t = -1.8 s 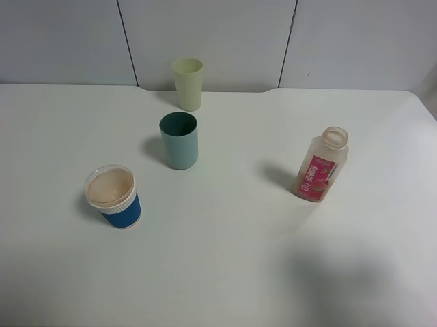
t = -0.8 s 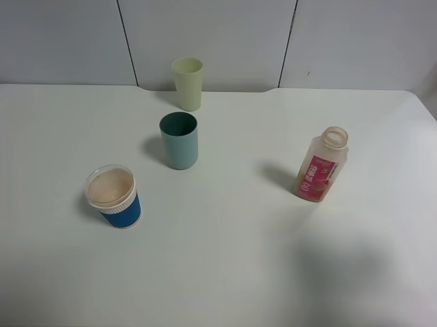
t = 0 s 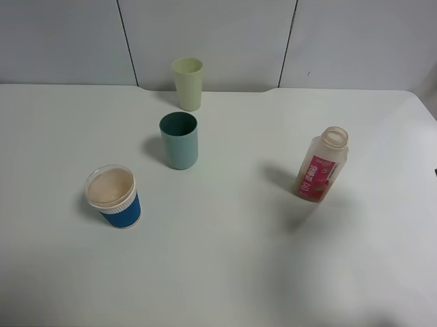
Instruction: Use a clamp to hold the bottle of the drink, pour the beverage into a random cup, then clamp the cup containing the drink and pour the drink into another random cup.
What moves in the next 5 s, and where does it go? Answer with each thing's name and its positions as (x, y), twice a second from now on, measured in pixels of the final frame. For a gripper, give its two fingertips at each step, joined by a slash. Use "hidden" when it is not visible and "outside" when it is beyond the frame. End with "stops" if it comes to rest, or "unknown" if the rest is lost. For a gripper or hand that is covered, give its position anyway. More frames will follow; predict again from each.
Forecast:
black robot gripper: (435, 170)/(436, 135) (426, 174)/(436, 138) (402, 200)/(436, 163) (380, 206)/(435, 163) (367, 203)/(421, 160) (356, 200)/(404, 157) (345, 197)/(386, 155) (321, 199)/(357, 156) (312, 200)/(347, 160) (308, 197)/(342, 160) (302, 200)/(333, 166)

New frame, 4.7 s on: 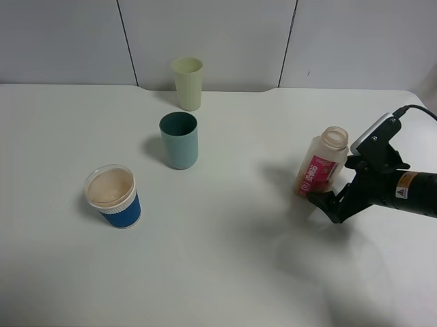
drink bottle with pink label: (322, 166) (322, 166) (322, 166) (322, 166) (322, 166) (322, 166) (321, 166) (317, 165) (313, 164) (312, 162) (311, 160)
black robot gripper: (307, 195)/(339, 159) (301, 200)/(331, 166) (299, 194)/(330, 162) (296, 188)/(330, 163) (296, 187)/(329, 160) (289, 192)/(319, 160) (290, 192)/(319, 161) (282, 191)/(313, 159) (278, 189)/(309, 157) (283, 182)/(309, 157) (288, 176)/(310, 157)

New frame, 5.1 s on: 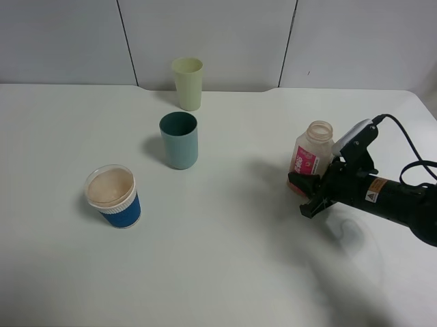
drink bottle with pink label: (311, 159) (315, 153) (318, 129) (308, 118) (271, 106) (243, 86) (232, 69) (215, 62) (198, 59) (172, 62) (145, 69)
black robot gripper: (289, 175)/(310, 157) (291, 169)/(313, 152) (290, 144)/(315, 127) (277, 133)/(304, 116) (243, 124)/(268, 106) (218, 107)/(242, 90) (209, 95)/(234, 78) (194, 92)/(219, 74) (180, 91)/(205, 73) (158, 95)/(182, 75) (135, 100)/(159, 80)

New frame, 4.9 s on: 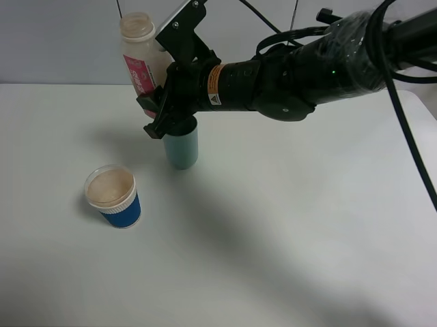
drink bottle with pink label: (147, 67) (135, 78) (124, 80) (113, 100) (110, 106) (109, 119) (111, 127) (117, 133) (122, 136) (123, 139) (119, 132)
black robot gripper: (137, 99)/(160, 79) (128, 108)/(150, 88) (117, 110)/(139, 89) (110, 129)/(129, 106) (109, 135)/(127, 111) (114, 147)/(126, 121) (120, 156)/(128, 127) (128, 158)/(133, 129) (135, 158)/(136, 130) (137, 160)/(137, 131) (132, 152)/(132, 123)

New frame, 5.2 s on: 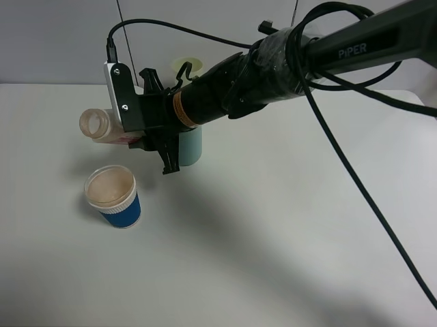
drink bottle with pink label: (115, 125) (118, 127) (118, 130) (117, 133) (118, 134) (119, 136) (117, 138) (118, 139) stops
black robot gripper: (128, 146)/(128, 117) (131, 147)/(129, 118) (132, 148)/(128, 119) (133, 149)/(126, 121) (134, 149)/(126, 122) (136, 148)/(125, 123) (135, 147)/(122, 124) (137, 146)/(121, 124) stops

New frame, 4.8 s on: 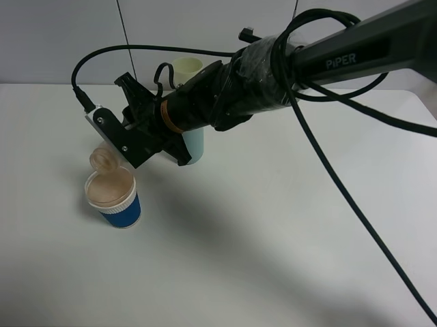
black robot gripper: (139, 145)/(119, 126) (139, 144)/(119, 126) (140, 144)/(120, 127) (141, 143)/(120, 128) (141, 143)/(120, 128) (141, 143)/(119, 128) (140, 140)/(118, 125) (141, 138)/(118, 124) (141, 136)/(119, 123) (142, 135)/(119, 122) (143, 131)/(119, 118)

